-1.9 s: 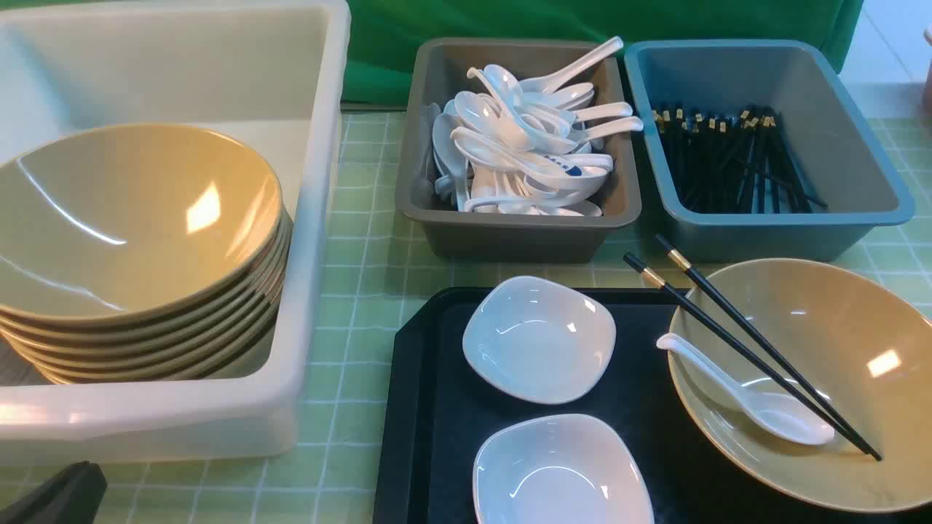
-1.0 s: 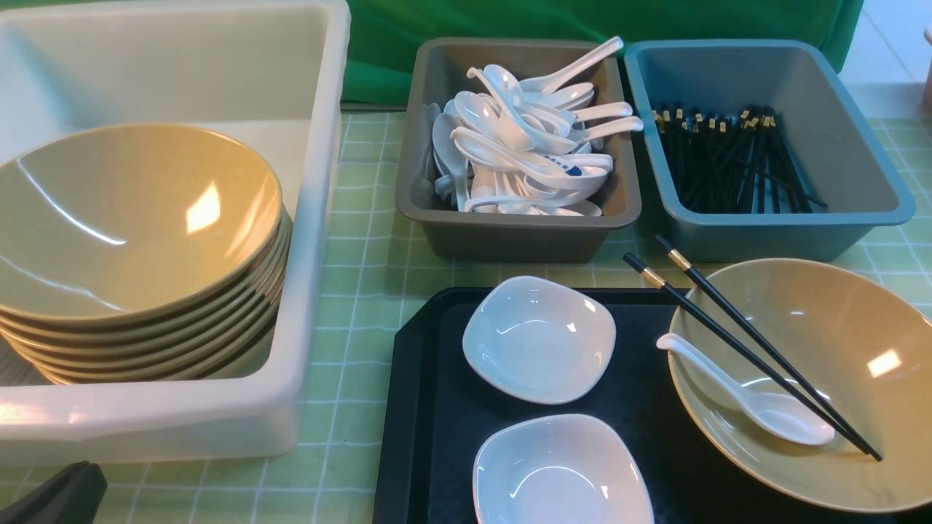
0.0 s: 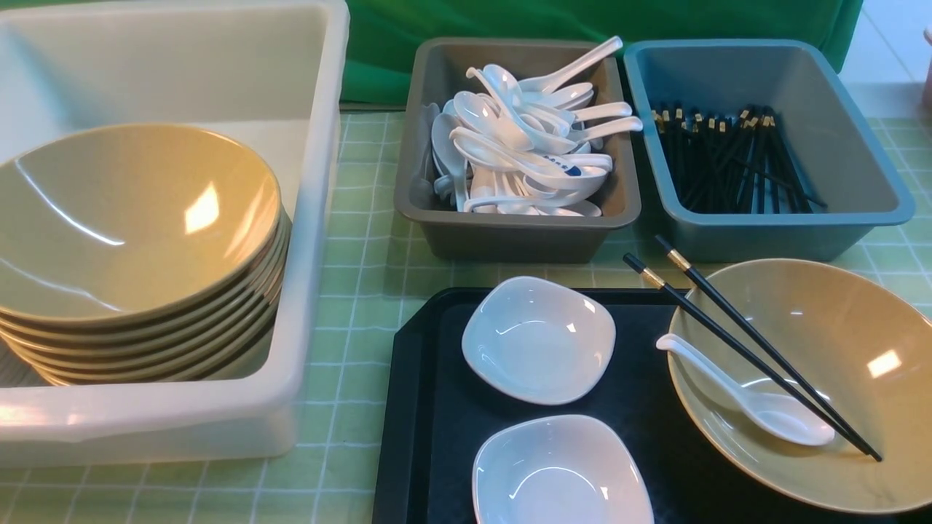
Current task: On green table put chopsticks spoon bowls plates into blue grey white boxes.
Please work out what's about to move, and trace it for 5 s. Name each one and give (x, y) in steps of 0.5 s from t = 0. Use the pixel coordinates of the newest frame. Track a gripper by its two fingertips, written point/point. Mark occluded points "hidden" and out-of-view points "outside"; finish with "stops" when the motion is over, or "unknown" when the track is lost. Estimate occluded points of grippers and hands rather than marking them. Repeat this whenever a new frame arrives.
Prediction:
black chopstick with gold band: (747, 354) (747, 354) (747, 354) (747, 354) (751, 353) (773, 313) (783, 180) (755, 112) (739, 144) (734, 163) (734, 163)
black chopstick with gold band: (769, 348) (769, 348) (769, 348) (769, 348) (769, 348) (786, 312) (795, 181) (765, 112) (749, 146) (744, 166) (744, 166)
robot's left gripper: outside outside (113, 240)/(113, 240) (368, 263)/(368, 263) (376, 304)/(377, 304) (380, 311)/(380, 311) (385, 302)/(385, 302) (356, 266)/(356, 266) (391, 363)/(391, 363) (426, 332)/(426, 332) (429, 315)/(429, 315)
robot's right gripper: outside outside outside (753, 303)/(787, 275) (711, 325)/(755, 290) (729, 313)/(738, 305) (788, 96)/(800, 96) (771, 61)/(780, 67) outside/(841, 4) (756, 287)/(775, 250) (723, 376)/(733, 333)

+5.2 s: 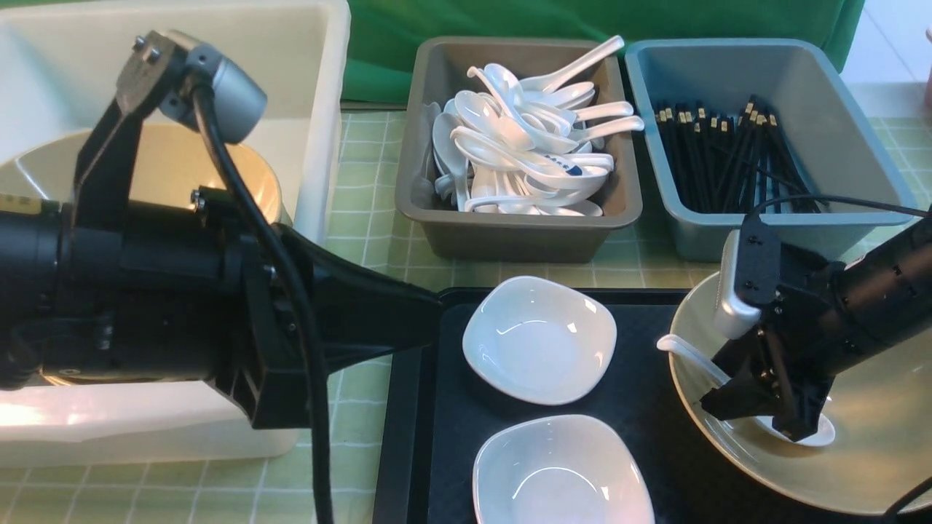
white soup spoon: (754, 397) (725, 207) (542, 61) (542, 101) (541, 123) (535, 125) (534, 125) hidden hidden (534, 125) (534, 125)
large tan bowl: (820, 384) (820, 384) (820, 384) (820, 384) (820, 384) (819, 384) (805, 399) (653, 300) (419, 111) (77, 185) (121, 208)
robot's left gripper: (429, 318)/(429, 318) (432, 309)/(432, 309) (431, 251)/(431, 251) (431, 274)/(431, 275) (484, 289)/(494, 292) (621, 337)/(670, 348) (666, 358)/(675, 360) (651, 296)/(653, 296) (268, 96)/(270, 95) outside outside
robot's right gripper: (718, 390)/(726, 358) (692, 183)/(699, 172) (536, 0)/outside (534, 44)/(571, 39) outside (900, 292)/(907, 283) outside (894, 300)/(897, 295) (702, 207)/(705, 200) (607, 247)/(610, 240) (605, 248)/(609, 239)

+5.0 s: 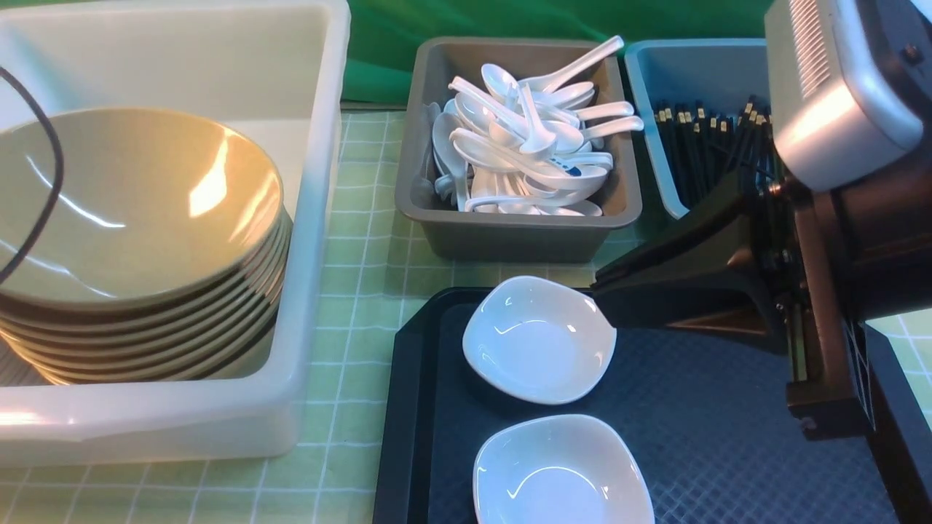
small white dish: (539, 339) (539, 339) (539, 339) (539, 339) (509, 315) (361, 194) (213, 73) hidden hidden hidden hidden
robot's left gripper: outside outside (266, 165)/(337, 153) (485, 297)/(543, 312) (468, 339)/(514, 357) (496, 317)/(498, 318) (107, 67)/(110, 66) outside outside outside outside
robot's right gripper: (605, 248)/(609, 239) (606, 263)/(610, 252) (716, 297)/(719, 281) (817, 361)/(818, 335) (823, 365)/(824, 336) (823, 367)/(824, 333) (734, 200)/(741, 167) (325, 93)/(327, 53) (278, 133)/(279, 89) (289, 147)/(291, 100) (537, 143)/(540, 101)

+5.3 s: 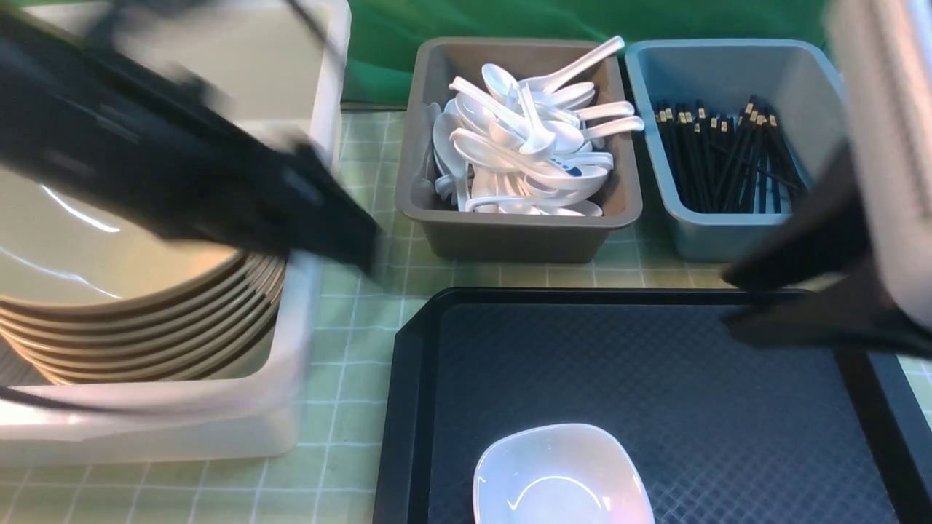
small white dish: (562, 496) (562, 496) (542, 426) (325, 256) (0, 146) hidden hidden hidden hidden hidden hidden
robot's left gripper: (312, 247)/(376, 257) (467, 474)/(525, 501) (513, 479)/(517, 481) (256, 193)/(258, 192) outside outside outside outside outside/(66, 132) (75, 294)/(84, 296) outside
robot's right gripper: (721, 272)/(723, 228) (908, 270)/(919, 218) (919, 294)/(928, 240) (745, 218)/(756, 160) (475, 116)/(476, 110) (476, 142)/(476, 137) (475, 145)/(476, 139) (474, 147)/(476, 138) (554, 82)/(558, 71) (930, 143)/outside outside

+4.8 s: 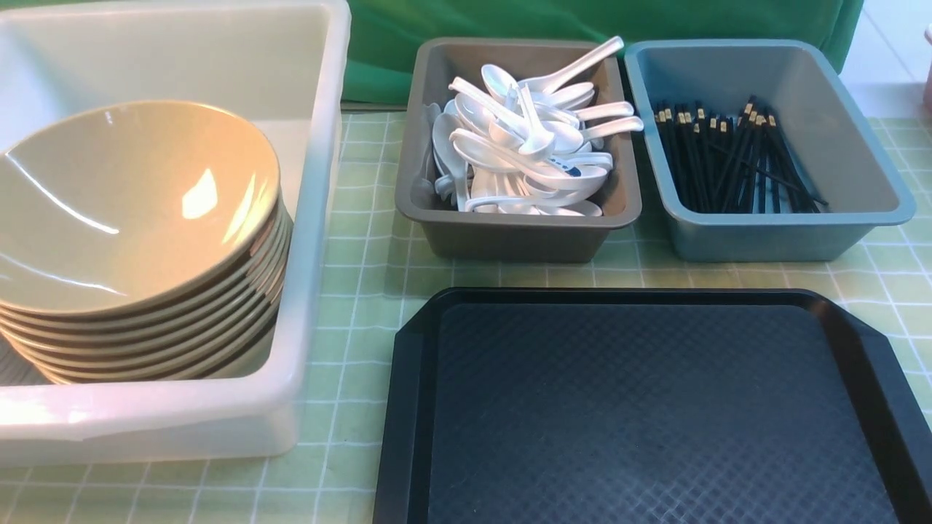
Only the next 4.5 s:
robot's left gripper: outside outside outside outside (53, 472)/(53, 472) stops

